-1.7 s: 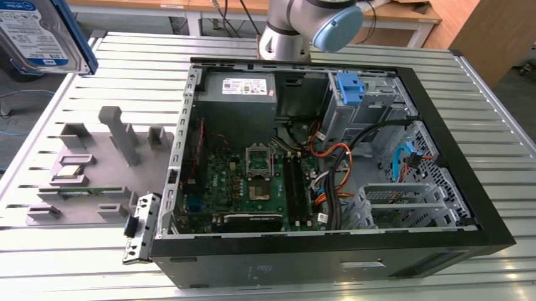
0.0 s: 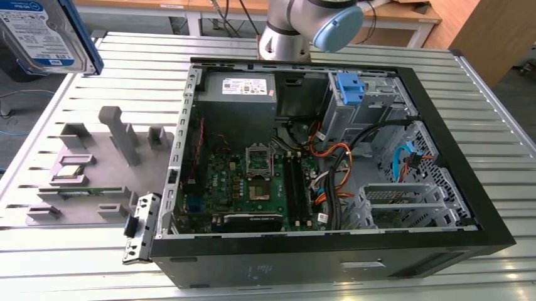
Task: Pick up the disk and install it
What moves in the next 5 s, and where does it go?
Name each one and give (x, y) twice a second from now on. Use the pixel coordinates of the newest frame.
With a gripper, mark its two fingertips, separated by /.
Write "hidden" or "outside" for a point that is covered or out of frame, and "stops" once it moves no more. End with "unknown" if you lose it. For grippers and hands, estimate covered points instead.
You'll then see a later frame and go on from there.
hard disk in blue caddy: (35, 20) (37, 20) (39, 20) (41, 21) (43, 21) (44, 21) (46, 21) (47, 21) stops
gripper: outside/(11, 5) outside/(14, 5) outside/(17, 5) outside/(19, 5) outside/(21, 5) outside/(23, 5) outside/(25, 5) outside/(26, 5) stops

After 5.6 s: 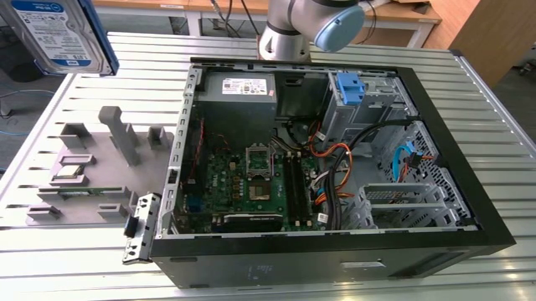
hard disk in blue caddy: (54, 22) (54, 21) (54, 21) (55, 20) (55, 19) (59, 19) (62, 19) (66, 18) (71, 18) (75, 18) (80, 18)
gripper: outside/(33, 6) outside/(33, 5) outside/(32, 3) outside/(32, 2) outside/(33, 2) outside/(37, 2) outside/(42, 2) outside/(46, 2) outside/(51, 2) outside/(56, 3) outside/(61, 3)

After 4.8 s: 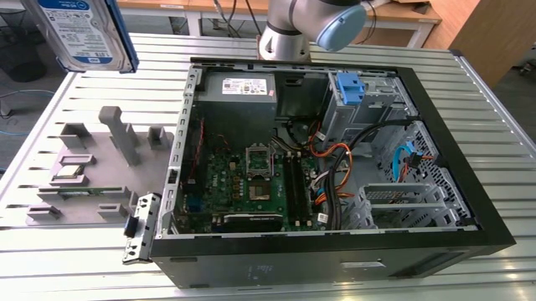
hard disk in blue caddy: (78, 18) (83, 18) (88, 19) (94, 19) (100, 19) (106, 20) (114, 20) (121, 21) (129, 21) (137, 21) (144, 22)
gripper: outside/(59, 3) outside/(65, 3) outside/(71, 3) outside/(78, 3) outside/(84, 3) outside/(90, 3) outside/(99, 3) outside/(108, 3) outside/(117, 4) outside/(124, 4) outside/(133, 4)

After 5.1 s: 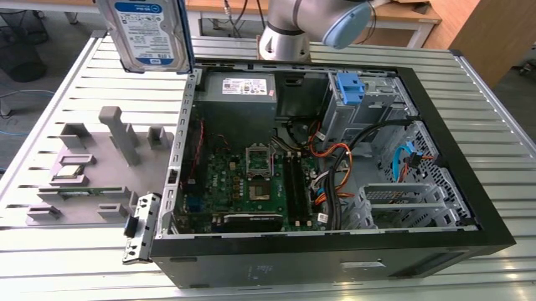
hard disk in blue caddy: (145, 22) (152, 22) (159, 23) (166, 24) (174, 24) (181, 24) (188, 25) (195, 25) (203, 26) (210, 26) (217, 26)
gripper: outside/(134, 4) outside/(142, 4) outside/(149, 5) outside/(157, 5) outside/(166, 5) outside/(174, 5) outside/(182, 5) outside/(190, 6) outside/(197, 6) outside/(204, 6) outside/(213, 6)

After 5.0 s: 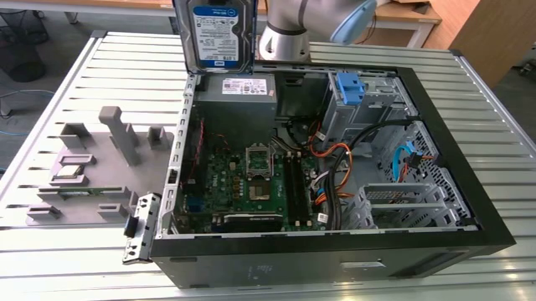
hard disk in blue caddy: (217, 26) (225, 26) (231, 27) (231, 27) (232, 28) (232, 29) (232, 30) (233, 30) (235, 30) (240, 30) (244, 30)
gripper: outside/(213, 6) outside/(224, 7) outside/(229, 7) outside/(230, 7) outside/(230, 7) outside/(230, 8) outside/(230, 10) outside/(230, 10) outside/(231, 10) outside/(238, 10) outside/(243, 10)

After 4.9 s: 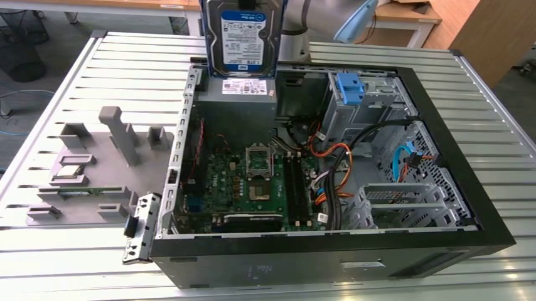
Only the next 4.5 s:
hard disk in blue caddy: (244, 30) (247, 31) (250, 31) (251, 31) (251, 31) (251, 32) (252, 35) (252, 39) (253, 44) (254, 50)
gripper: outside/(242, 10) outside/(246, 10) outside/(249, 11) outside/(250, 11) outside/(251, 11) (251, 0)/(251, 11) (251, 2)/(251, 13) (251, 6)/(252, 18) (252, 12)/(253, 23) (253, 17)/(253, 30)

